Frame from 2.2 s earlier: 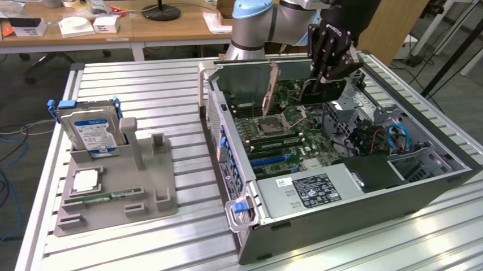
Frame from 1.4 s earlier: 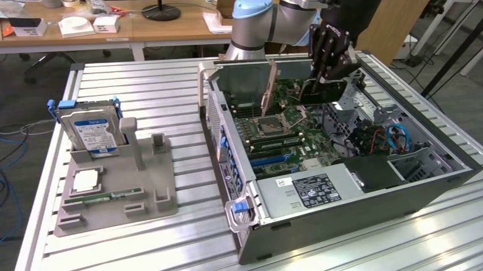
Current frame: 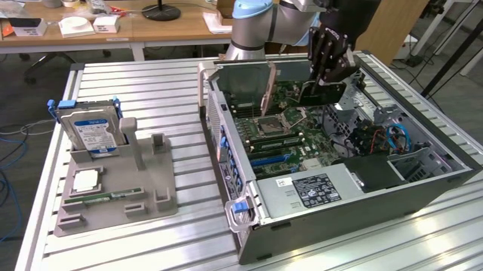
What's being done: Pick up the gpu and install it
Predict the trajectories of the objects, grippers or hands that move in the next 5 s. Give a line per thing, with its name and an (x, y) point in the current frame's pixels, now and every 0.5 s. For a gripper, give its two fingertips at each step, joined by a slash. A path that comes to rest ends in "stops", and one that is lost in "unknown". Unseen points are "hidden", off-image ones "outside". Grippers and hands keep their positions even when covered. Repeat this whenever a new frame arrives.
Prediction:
graphics card: (300, 93) (300, 94) (299, 96) (299, 97) (299, 98) (298, 98) (298, 99) (297, 100) stops
black robot gripper: (315, 95)/(313, 91) (314, 96)/(313, 93) (314, 98)/(312, 94) (313, 99)/(312, 95) (313, 99)/(311, 95) (313, 100)/(311, 96) (312, 101)/(311, 97) (312, 102)/(310, 98) stops

